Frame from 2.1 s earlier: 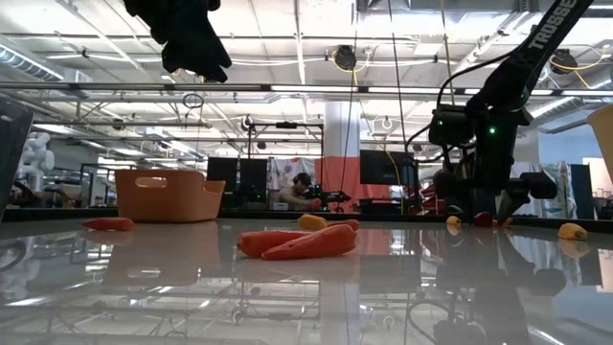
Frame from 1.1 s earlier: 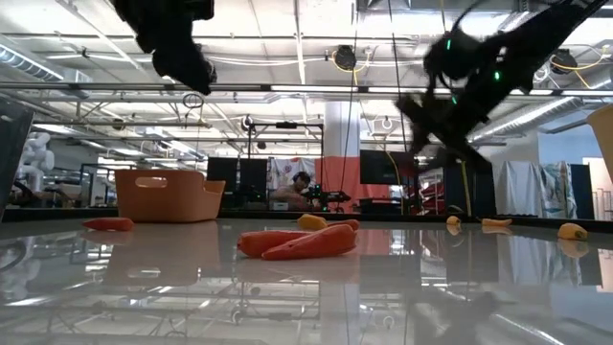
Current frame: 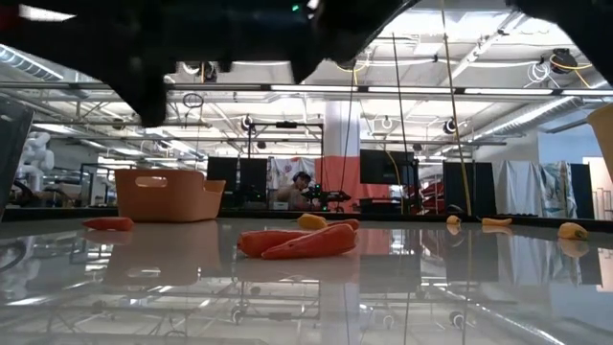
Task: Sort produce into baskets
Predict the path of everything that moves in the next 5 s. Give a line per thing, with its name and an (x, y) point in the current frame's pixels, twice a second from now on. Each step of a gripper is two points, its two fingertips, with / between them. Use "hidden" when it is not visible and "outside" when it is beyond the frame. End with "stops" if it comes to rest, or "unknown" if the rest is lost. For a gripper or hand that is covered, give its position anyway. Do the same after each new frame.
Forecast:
long red pepper: (280, 242) (280, 242) (280, 242) (280, 242) (280, 242) (280, 242) (280, 242) (280, 242) (280, 242) (283, 241) (291, 238)
robot's left gripper: (161, 119)/(148, 117) (159, 119)/(148, 115) (160, 119)/(149, 114) (161, 119)/(153, 113) (211, 95)/(215, 80) (296, 83)/(304, 45) (318, 142)/(315, 114) (290, 185)/(295, 178) (259, 242)/(259, 248) (247, 251)/(245, 258) (259, 251)/(260, 252)
robot's right gripper: outside outside outside (173, 55)/(184, 98) (437, 116)/(423, 129) (509, 116)/(497, 128) outside/(499, 17) outside outside outside outside

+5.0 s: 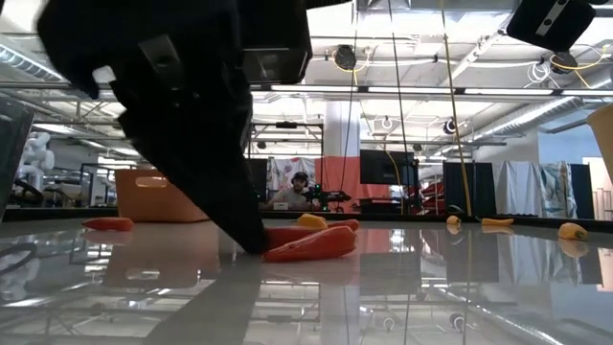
long red pepper: (291, 238) (381, 133) (476, 11) hidden hidden hidden hidden hidden hidden hidden hidden
yellow-orange pepper: (312, 222) (312, 222) (312, 222) (312, 222) (312, 222) (312, 222) (312, 222) (312, 222) (312, 222) (318, 220) (367, 182)
robot's left gripper: (259, 251)/(260, 252) (338, 157)/(338, 157) (471, 30)/(472, 28) outside outside (608, 46)/outside (349, 133)/(353, 127) (308, 182)/(306, 185) (308, 220)/(304, 224) (306, 227)/(303, 230) (327, 206)/(326, 206)

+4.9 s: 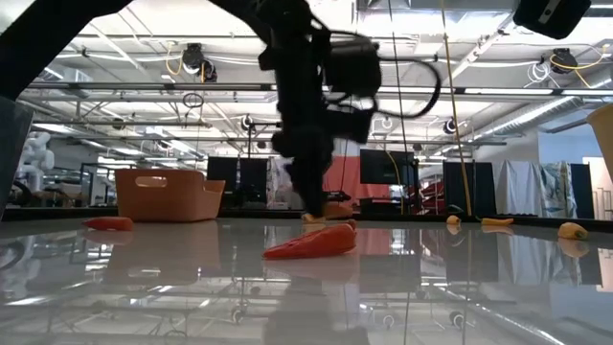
yellow-orange pepper: (333, 211) (504, 67) hidden hidden hidden hidden hidden hidden hidden hidden hidden
robot's left gripper: (314, 216)/(314, 216) (428, 135)/(428, 134) outside outside outside (417, 82)/(423, 64) (282, 88)/(280, 75) (330, 8)/outside (328, 12)/outside (328, 15)/outside (325, 3)/outside
robot's right gripper: outside outside outside outside outside outside (518, 57)/(517, 62) (476, 146)/(476, 146) (456, 204)/(462, 204) (445, 217)/(457, 217) (447, 222)/(449, 222)

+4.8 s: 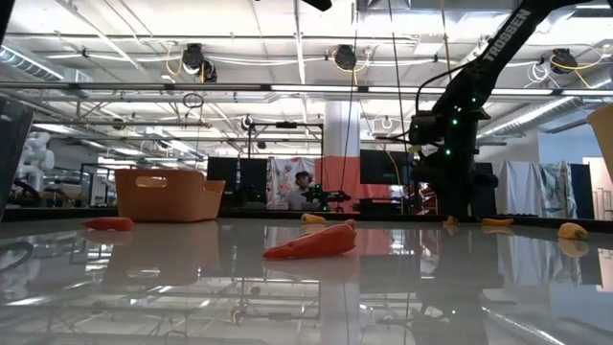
yellow pepper: (451, 221) (447, 215) (521, 125) (565, 71) hidden hidden hidden hidden hidden hidden hidden
yellow pepper: (572, 232) (572, 232) (572, 232) (572, 232) (572, 232) (572, 232) (572, 232) (570, 232) (570, 168) (571, 88) (571, 8)
robot's left gripper: (327, 8)/outside outside outside (266, 0)/outside (305, 6)/outside (316, 20)/(315, 4) (321, 15)/outside (320, 11)/outside (319, 13)/outside (311, 34)/(316, 13) (304, 44)/(308, 27)
robot's right gripper: (444, 221)/(453, 221) (447, 216)/(447, 216) (443, 143)/(443, 144) outside outside outside (586, 161)/(603, 164) (548, 229)/(577, 235) (562, 238)/(574, 240) (514, 176)/(517, 178) (589, 1)/(591, 3)

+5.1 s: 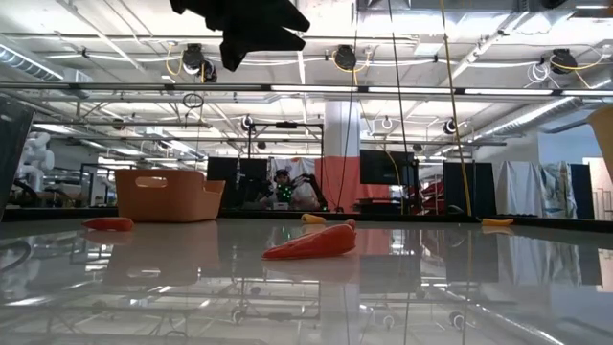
red pepper: (109, 224) (109, 224) (109, 224) (109, 224) (109, 224) (109, 224) (111, 224) (179, 182) (284, 45) (310, 15) (314, 18)
robot's left gripper: (305, 44)/(308, 27) (304, 44)/(310, 21) (272, 46)/(278, 18) (123, 159)/(105, 157) (105, 195)/(83, 195) (120, 217)/(100, 218) (115, 234)/(100, 236) (153, 211)/(152, 211) (302, 34)/(301, 31) (312, 8)/(311, 5) (317, 16)/(316, 14)
robot's right gripper: outside outside outside outside outside outside outside outside outside outside/(334, 7) outside/(327, 9)

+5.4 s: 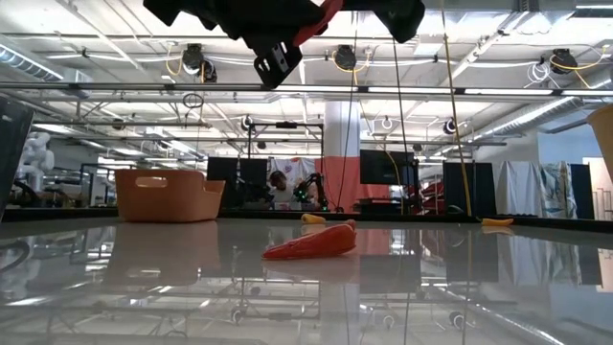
robot's left gripper: (322, 24)/(321, 22) (327, 19)/(324, 8) (315, 56)/(303, 19) (275, 120)/(267, 96) (274, 137)/(274, 121) (197, 166)/(191, 150) (169, 126)/(161, 113) (169, 101)/(169, 87) (167, 102)/(165, 89) (152, 102)/(147, 89) (151, 103)/(144, 91)
robot's right gripper: outside/(328, 7) outside outside outside outside outside (336, 111)/(347, 122) (298, 168)/(308, 176) (303, 203)/(315, 205) (305, 224)/(316, 225) (313, 225)/(313, 225)

